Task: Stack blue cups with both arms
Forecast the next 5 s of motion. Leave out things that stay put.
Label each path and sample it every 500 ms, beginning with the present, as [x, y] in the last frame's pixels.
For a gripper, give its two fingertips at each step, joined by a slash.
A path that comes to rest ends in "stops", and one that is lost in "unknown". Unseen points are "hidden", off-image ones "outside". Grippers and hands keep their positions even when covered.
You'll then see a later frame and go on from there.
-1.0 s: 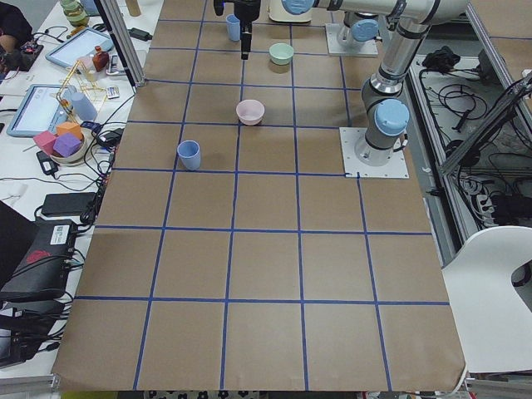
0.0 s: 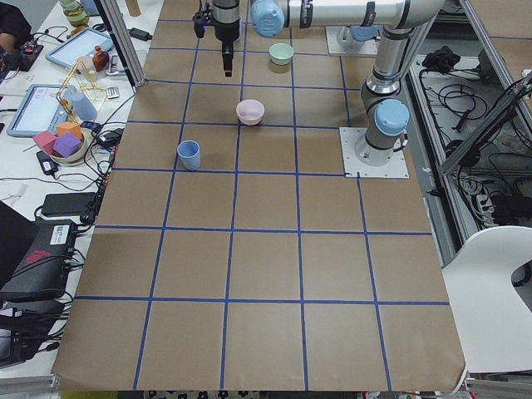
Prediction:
blue cup: [190, 155] [190, 155] [190, 155] [195, 139] [203, 117] [210, 94] [229, 77] [235, 73] stops
right gripper: [228, 76]/[229, 69] [212, 110]/[213, 102] [196, 143]/[197, 135] [197, 135]/[197, 129] [203, 112]/[204, 107] [209, 89]/[210, 85] [228, 72]/[229, 68] [234, 65]/[235, 60] [235, 62]/[235, 56] [235, 59]/[236, 51] [244, 55]/[245, 48]

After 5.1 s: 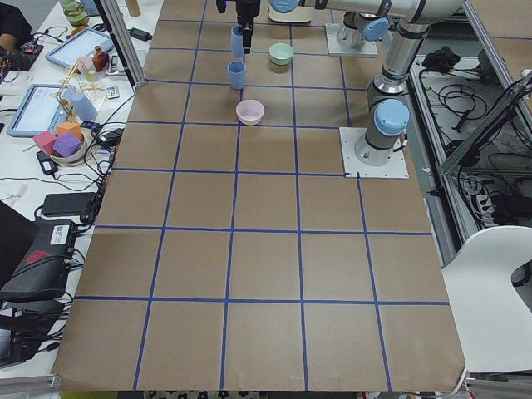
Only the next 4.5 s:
blue cup: [238, 41] [235, 48] [234, 53] [235, 55] [236, 57] [236, 63] stops
left gripper: [238, 33]/[238, 30] [236, 40]/[236, 36] [235, 45]/[235, 41] [236, 46]/[236, 43] [236, 43]/[236, 40] [231, 29]/[231, 24] outside outside outside outside

